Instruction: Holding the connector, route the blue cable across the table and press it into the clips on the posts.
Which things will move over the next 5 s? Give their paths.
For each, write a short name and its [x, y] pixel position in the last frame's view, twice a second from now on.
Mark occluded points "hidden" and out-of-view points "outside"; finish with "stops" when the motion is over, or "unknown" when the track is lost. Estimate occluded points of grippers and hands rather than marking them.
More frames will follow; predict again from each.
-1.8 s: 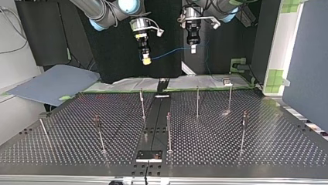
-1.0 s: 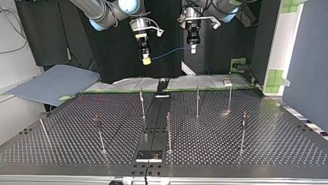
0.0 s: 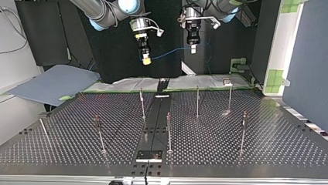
blue cable: [199, 48] [199, 48] [199, 48] [199, 48] [199, 48] [199, 48] [200, 49] [201, 50] [203, 52] [210, 60] [216, 69]
robot's left gripper: [193, 52] [193, 52] [193, 52] [193, 52] [193, 52] [193, 52] [195, 53] [194, 53] [197, 58] [213, 65] [226, 78]
robot's right gripper: [148, 61] [148, 61] [148, 61] [148, 61] [148, 61] [148, 61] [151, 62] [153, 62] [161, 70] [168, 81] [174, 85]

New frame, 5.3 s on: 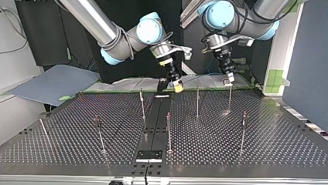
blue cable: [217, 74] [223, 82] [228, 90] [231, 99] [234, 106] [237, 110] [240, 113] [239, 115] stops
robot's left gripper: [232, 81] [246, 88] [252, 97] [258, 109] [261, 115] [265, 121] [266, 129] [262, 131] [265, 130] [267, 120] [253, 107]
robot's right gripper: [179, 87] [185, 93] [190, 102] [194, 108] [198, 116] [202, 128] [201, 134] [197, 132] [195, 132] [195, 128] [189, 120]

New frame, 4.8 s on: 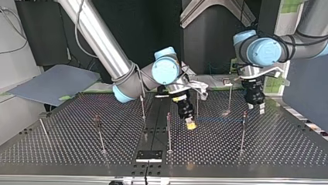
robot's left gripper: [258, 111] [252, 106] [249, 97] [239, 108] [222, 116] [221, 117] [223, 127] [225, 134] [224, 133] [222, 125] [221, 114]
robot's right gripper: [192, 123] [185, 119] [181, 121] [179, 122] [178, 123] [176, 123] [174, 124] [173, 125] [173, 124] [173, 122] [172, 110]

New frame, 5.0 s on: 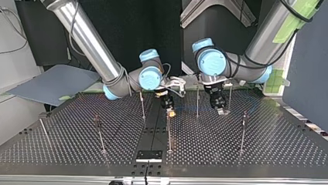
blue cable: [238, 110] [236, 106] [235, 102] [233, 98] [232, 95] [231, 93] [230, 96] [230, 99] [230, 102] stops
robot's left gripper: [221, 114] [221, 106] [221, 96] [216, 86] [213, 78] [209, 81] [210, 90] [209, 98] [212, 103] [214, 101] [214, 98]
robot's right gripper: [172, 110] [172, 103] [175, 94] [174, 88] [172, 89] [171, 93] [167, 95] [164, 97] [160, 100] stops

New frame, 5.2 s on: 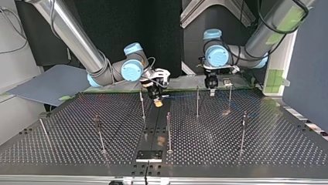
blue cable: [230, 102] [229, 102] [228, 101] [227, 101] [226, 101] [225, 101] [225, 101] [224, 101] [223, 101] [220, 102] [218, 102]
robot's left gripper: [211, 92] [204, 85] [192, 87] [183, 91] [184, 96] [186, 100] [187, 99] [186, 98] [186, 103] [185, 104] [187, 110]
robot's right gripper: [159, 101] [159, 101] [158, 102] [156, 102] [155, 103] [155, 103] [155, 103] [155, 103] [152, 107] [147, 112] [142, 118]

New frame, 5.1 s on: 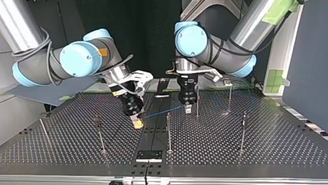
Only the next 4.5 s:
blue cable: [217, 102] [215, 104] [213, 105] [211, 106] [210, 106] [208, 106] [207, 105] [206, 104] stops
robot's left gripper: [189, 112] [186, 118] [186, 127] [188, 136] [190, 137] [186, 132] [183, 115] [171, 108] [153, 103] [150, 106]
robot's right gripper: [141, 120] [138, 121] [137, 121] [131, 127] [125, 129] [123, 129] [123, 127] [121, 122] [119, 119] [115, 117]

